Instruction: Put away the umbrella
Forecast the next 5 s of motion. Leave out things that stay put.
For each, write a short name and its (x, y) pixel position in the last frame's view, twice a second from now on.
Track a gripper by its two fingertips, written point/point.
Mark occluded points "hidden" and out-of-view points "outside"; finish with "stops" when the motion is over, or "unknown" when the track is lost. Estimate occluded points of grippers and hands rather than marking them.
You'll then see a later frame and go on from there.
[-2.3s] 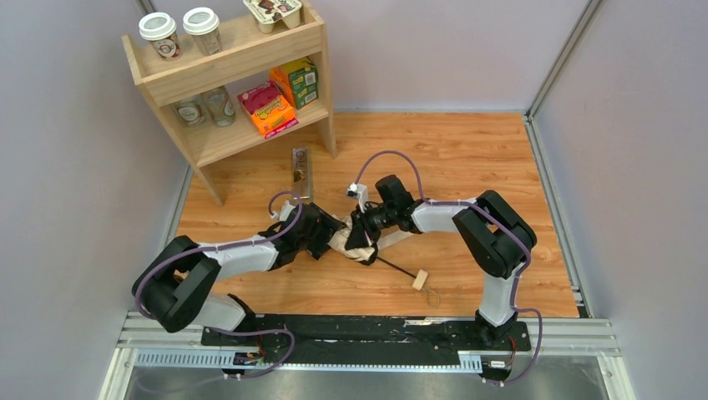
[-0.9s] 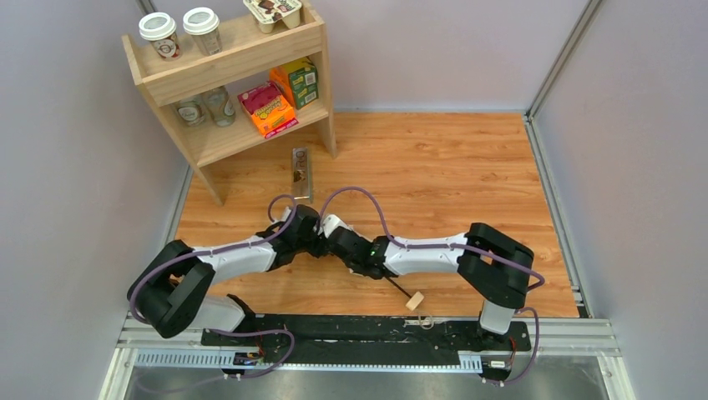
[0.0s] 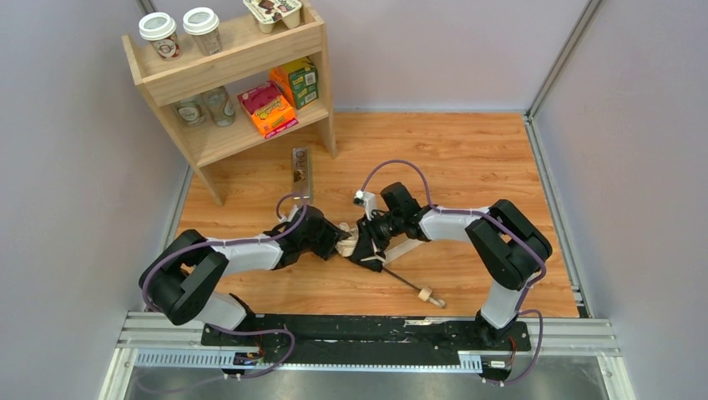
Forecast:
beige folding umbrella: (374, 257) (371, 255) (369, 251) (373, 227) (379, 220) (382, 233) (377, 251) (374, 260) (374, 264) (372, 265) (370, 259)
robot's left gripper: (343, 247)/(350, 236) (344, 242)/(345, 241) (337, 228)/(338, 226) (342, 203)/(342, 201) (351, 190)/(351, 189) (360, 210)/(360, 209) (350, 230)/(351, 228) (349, 242)/(350, 240) stops
robot's right gripper: (352, 256)/(356, 252) (346, 260)/(362, 250) (394, 218)/(416, 224) (402, 225)/(415, 248) (381, 220)/(388, 245) (371, 195)/(371, 195) (377, 195)/(377, 195) (384, 209)/(384, 210) (382, 197)/(409, 195) (353, 271)/(371, 243) (354, 258)/(359, 251)

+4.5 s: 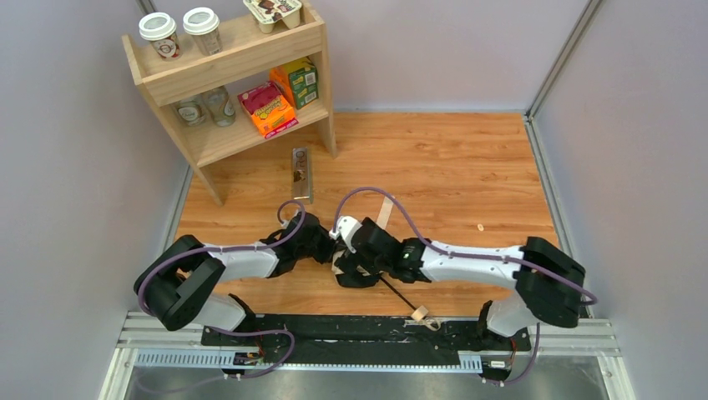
robot's left gripper: (348, 248)/(349, 246) (346, 245)/(347, 243) (332, 244)/(344, 228) (330, 246)/(343, 230) (323, 245)/(335, 225) (330, 254)/(343, 234) (336, 252)/(349, 235) (346, 238)/(346, 238) (351, 239)/(351, 239) (340, 248)/(352, 232) (342, 245)/(357, 229)
robot's right gripper: (353, 270)/(371, 243) (354, 258)/(359, 251) (345, 254)/(350, 248) (343, 256)/(347, 252) (345, 256)/(349, 253) (344, 257)/(348, 253) (345, 256)/(350, 253) (348, 253)/(354, 249) (350, 266)/(369, 247) (360, 252)/(366, 248) (352, 255)/(357, 252)

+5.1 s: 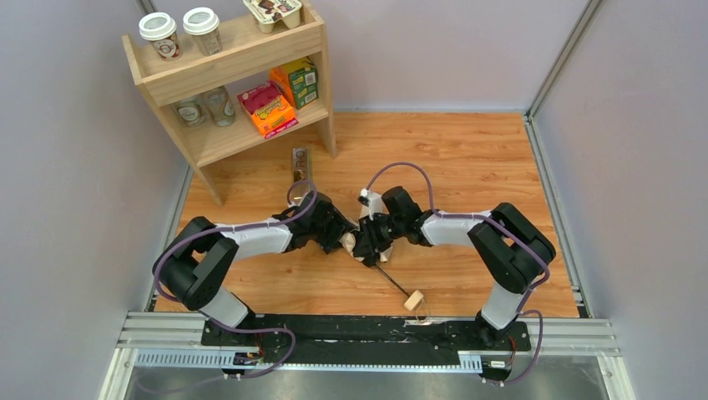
robot's left gripper: (345, 245)/(356, 232) (355, 236)/(355, 236) (358, 236)/(358, 236) (348, 244)/(362, 230) (341, 245)/(357, 231) (352, 240)/(353, 239) (355, 247)/(359, 242) (349, 250)/(364, 234) (336, 248)/(354, 235) (350, 241)/(351, 241) (352, 244)/(355, 241)
robot's right gripper: (354, 255)/(358, 252) (356, 256)/(370, 249) (355, 264)/(374, 243) (367, 248)/(371, 244) (352, 252)/(356, 250) (354, 256)/(362, 254) (353, 269)/(372, 250) (362, 251)/(367, 247) (351, 255)/(355, 253) (354, 258)/(358, 257) (346, 256)/(367, 238)

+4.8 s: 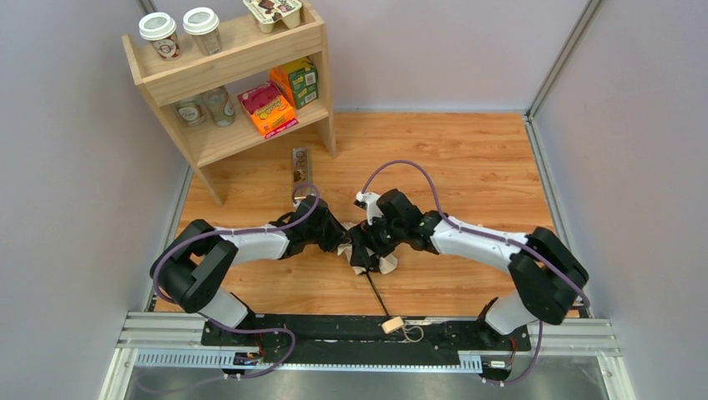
robot's left gripper: (352, 243)/(354, 241) (352, 246)/(355, 242) (352, 247)/(356, 242) (332, 247)/(349, 233) (330, 248)/(347, 235) (348, 247)/(353, 242) (352, 248)/(358, 241) (350, 251)/(356, 244) (329, 253)/(347, 239) (336, 255)/(352, 238) (344, 250)/(350, 243)
robot's right gripper: (351, 262)/(371, 248) (346, 267)/(366, 244) (360, 255)/(367, 248) (353, 253)/(358, 247) (350, 257)/(355, 252) (353, 257)/(358, 252) (353, 264)/(369, 251) (360, 259)/(367, 252) (352, 259)/(358, 253) (349, 261)/(354, 257) (348, 262)/(356, 259)

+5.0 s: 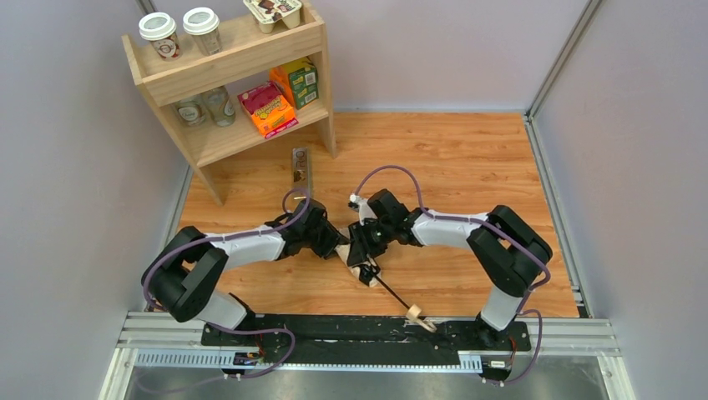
beige folding umbrella: (370, 274) (366, 275) (366, 274) (372, 259) (376, 234) (380, 210) (381, 206) (381, 210) (382, 215) (384, 217) (388, 233)
robot's left gripper: (344, 250)/(350, 243) (342, 249)/(348, 243) (341, 250)/(347, 244) (343, 239)/(347, 232) (348, 204)/(349, 196) (352, 187)/(351, 178) (351, 189)/(351, 180) (353, 188)/(353, 179) (349, 198)/(350, 189) (354, 196)/(355, 186) (358, 212)/(361, 203)
robot's right gripper: (348, 262)/(356, 258) (353, 248)/(370, 241) (350, 258)/(372, 247) (381, 219)/(404, 226) (391, 218)/(401, 240) (379, 189)/(378, 214) (354, 174)/(349, 192) (352, 184)/(352, 184) (367, 193)/(367, 193) (384, 186)/(384, 186) (397, 182)/(397, 182)

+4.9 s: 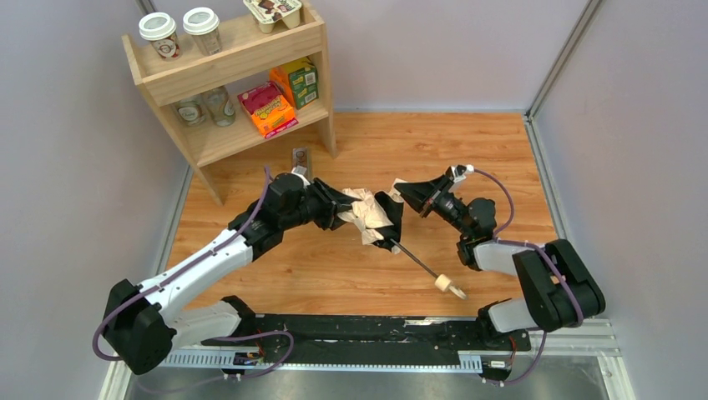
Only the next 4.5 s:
beige folding umbrella: (388, 232) (386, 243) (383, 262) (376, 279) (370, 290) (372, 288) (381, 280) (385, 273) (384, 267) (350, 219)
robot's left gripper: (358, 211)/(361, 203) (357, 223)/(361, 215) (356, 238)/(362, 231) (348, 255)/(356, 249) (343, 260)/(351, 255) (348, 261)/(356, 256) (357, 255)/(365, 249) (363, 251)/(370, 245) (359, 247)/(366, 242) (322, 178)/(333, 179)
robot's right gripper: (397, 182)/(397, 182) (394, 193)/(394, 193) (377, 225)/(377, 225) (364, 250)/(364, 250) (352, 262)/(352, 262) (345, 265)/(345, 265) (352, 262)/(352, 262) (360, 263)/(363, 261) (361, 265)/(378, 252) (400, 230)/(428, 221)

